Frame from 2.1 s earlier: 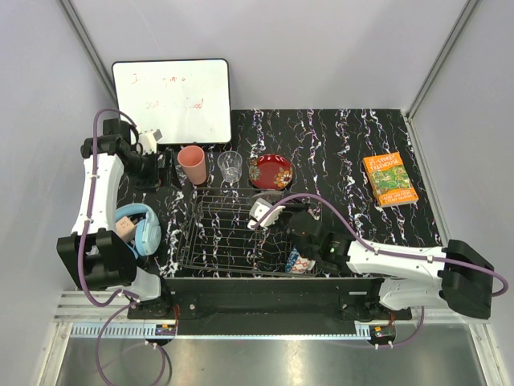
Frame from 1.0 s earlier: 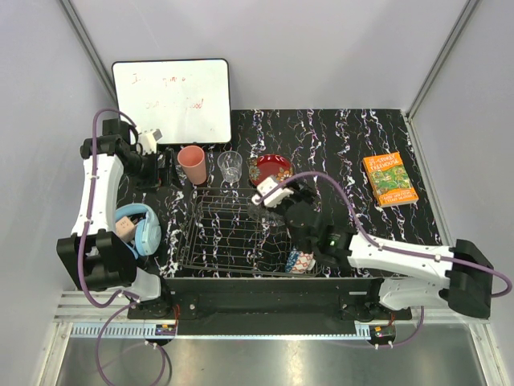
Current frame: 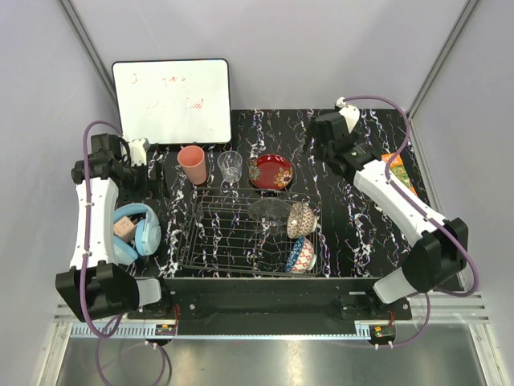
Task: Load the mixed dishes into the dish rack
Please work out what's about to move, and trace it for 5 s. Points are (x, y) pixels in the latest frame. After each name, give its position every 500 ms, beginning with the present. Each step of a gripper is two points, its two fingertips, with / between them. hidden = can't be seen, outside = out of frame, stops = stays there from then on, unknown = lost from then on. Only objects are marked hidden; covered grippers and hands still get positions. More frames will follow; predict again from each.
robot's left gripper: (141, 199)/(168, 197) (132, 199)/(159, 196) (136, 200)/(160, 196) (138, 199)/(162, 195) (140, 200)/(163, 196) (140, 199)/(163, 194) (138, 195)/(162, 190) (139, 196)/(162, 191) (139, 197)/(162, 192) (137, 197)/(161, 192) (133, 202)/(158, 197)
robot's right gripper: (306, 144)/(333, 153) (300, 149)/(324, 163) (298, 153)/(321, 167) (298, 158)/(321, 171) (294, 161)/(317, 173) (287, 165)/(309, 176) (280, 169)/(301, 180) (280, 166)/(299, 178) (283, 172)/(295, 181) (286, 177)/(286, 177) (293, 170)/(293, 170)

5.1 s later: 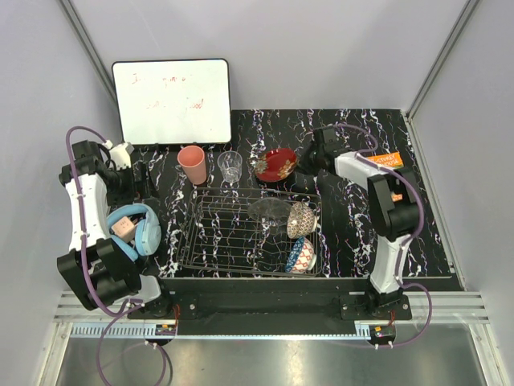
red floral plate: (276, 165) (283, 145) (291, 202) (282, 222) (278, 227) (274, 232) stops
robot's left gripper: (133, 202)/(158, 197) (134, 206)/(159, 200) (134, 206)/(158, 199) (133, 208)/(158, 201) (134, 209)/(158, 201) (134, 209)/(159, 201) (134, 208)/(159, 201) (136, 211)/(160, 203) (142, 214)/(166, 208) (154, 213)/(177, 212) (160, 211)/(183, 214)
robot's right gripper: (295, 168)/(295, 168) (311, 139)/(311, 139) (311, 184)/(311, 184) (295, 206)/(295, 206) (286, 213)/(286, 213) (278, 219)/(278, 219) (275, 227)/(275, 227) (281, 228)/(288, 209) (330, 180)/(348, 178) (315, 198)/(331, 198) (317, 200)/(330, 200)

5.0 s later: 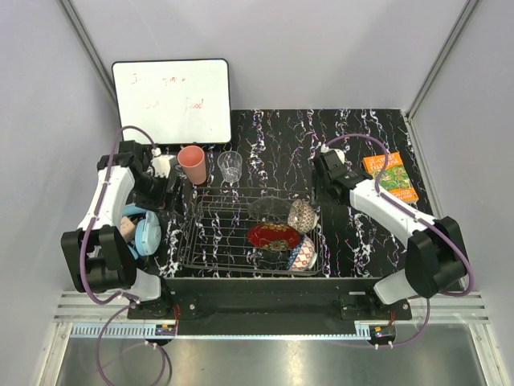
red floral plate: (274, 236) (279, 227) stops
clear drinking glass: (230, 166) (230, 166) (230, 166) (230, 166) (230, 166) (234, 166) (236, 165) (239, 164) (221, 166) (205, 166) (193, 171)
clear glass plate: (270, 209) (274, 200) stops
wire dish rack: (252, 231) (259, 223) stops
brown patterned bowl: (303, 217) (306, 205) stops
blue and red patterned bowl: (303, 254) (309, 242) stops
robot's left gripper: (160, 211)/(183, 214) (173, 211)/(195, 216) (156, 179)/(181, 180) (149, 186)/(175, 188) (148, 192)/(174, 194) (141, 188)/(169, 191) (140, 182)/(168, 183) (166, 164)/(186, 169) (183, 170)/(193, 177) stops
robot's right gripper: (317, 200)/(330, 200) (317, 190)/(330, 192) (306, 147)/(319, 149) (237, 150)/(248, 150) (240, 160)/(250, 159) (245, 170)/(246, 170) (247, 169)/(249, 169) (243, 156)/(245, 156) (217, 173)/(218, 174) (198, 175)/(198, 177) (184, 179)/(184, 181)

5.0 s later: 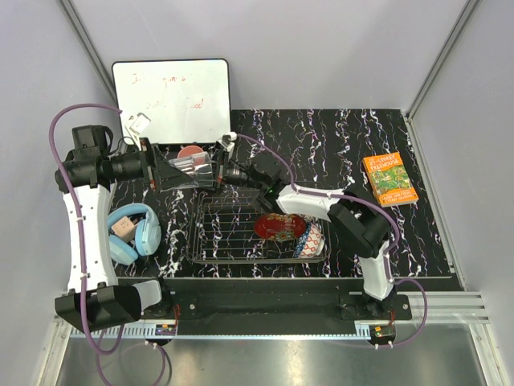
clear drinking glass: (193, 171) (190, 175) (194, 179) (209, 190) (218, 197) (225, 205) stops
robot's left gripper: (183, 170)/(193, 177) (185, 171)/(192, 176) (179, 167)/(189, 175) (204, 188)/(219, 197) (213, 190)/(228, 201) (219, 200)/(233, 212) (219, 198)/(236, 212) (205, 173)/(228, 190) (182, 152)/(204, 163) (192, 157)/(206, 164) (198, 163)/(199, 164)
robot's right gripper: (183, 180)/(183, 182) (181, 185)/(180, 187) (210, 180)/(216, 196) (265, 158)/(276, 159) (279, 169)/(294, 171) (282, 171)/(297, 172) (283, 173)/(298, 174) (278, 176)/(296, 177) (279, 177)/(296, 179) stops

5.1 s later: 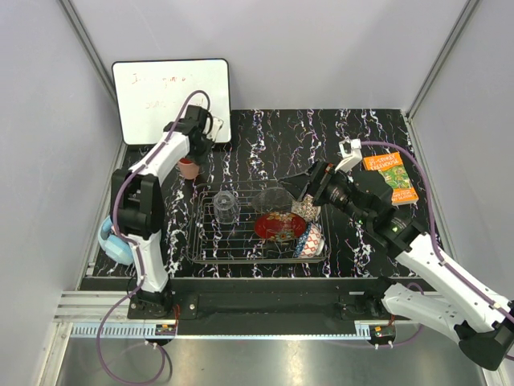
pink cup: (189, 162) (190, 130) (219, 161) (220, 165) (220, 165) (218, 166) (213, 177) (218, 226) (229, 231) (226, 232) (224, 232)
robot's left gripper: (198, 163)/(198, 163) (193, 134)/(193, 134) (213, 161)/(213, 161) (213, 161)/(213, 161) (213, 161)/(213, 161) (212, 162)/(212, 164) (171, 145)/(184, 148) (163, 164)/(182, 167) (159, 166)/(181, 170) stops
robot's right gripper: (280, 180)/(297, 181) (259, 176)/(273, 181) (253, 168)/(250, 177) (242, 169)/(238, 178) (225, 164)/(223, 172) (223, 168)/(224, 173) (213, 183)/(229, 180) (219, 233)/(237, 219) (225, 239)/(240, 223) (222, 239)/(236, 223) (218, 241)/(232, 224)

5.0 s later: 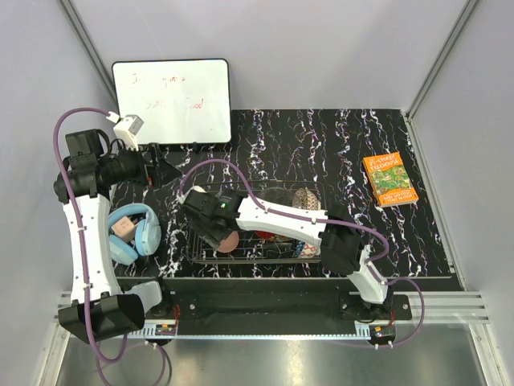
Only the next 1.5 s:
robot's left gripper: (159, 168)/(181, 172) (159, 169)/(181, 172) (158, 170)/(180, 173) (158, 187)/(181, 190)
robot's right gripper: (218, 241)/(232, 224) (219, 246)/(237, 224) (231, 229)/(254, 207) (254, 224)/(281, 207)

